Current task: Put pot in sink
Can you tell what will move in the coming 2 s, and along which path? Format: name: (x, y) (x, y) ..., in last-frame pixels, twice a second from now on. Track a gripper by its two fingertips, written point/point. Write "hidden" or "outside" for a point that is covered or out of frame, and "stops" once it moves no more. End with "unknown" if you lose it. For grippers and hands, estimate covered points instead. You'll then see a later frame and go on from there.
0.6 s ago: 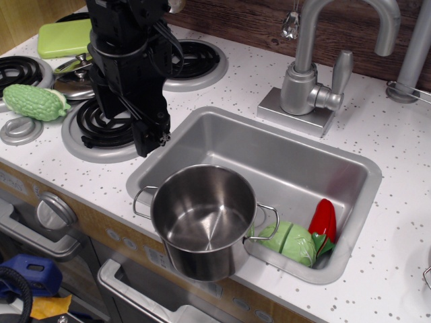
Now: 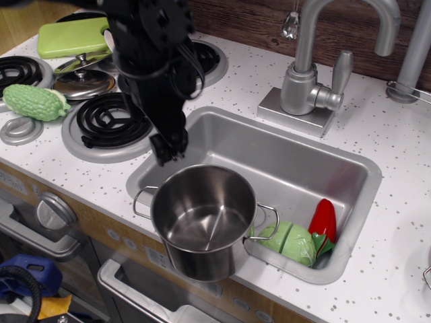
stainless steel pot: (205, 221) (205, 221) (205, 221) (218, 216) (220, 161)
black robot gripper: (162, 164)/(179, 156) (198, 193)/(212, 195) (206, 213)/(216, 219) (209, 205)/(218, 211) (211, 143)/(219, 149)

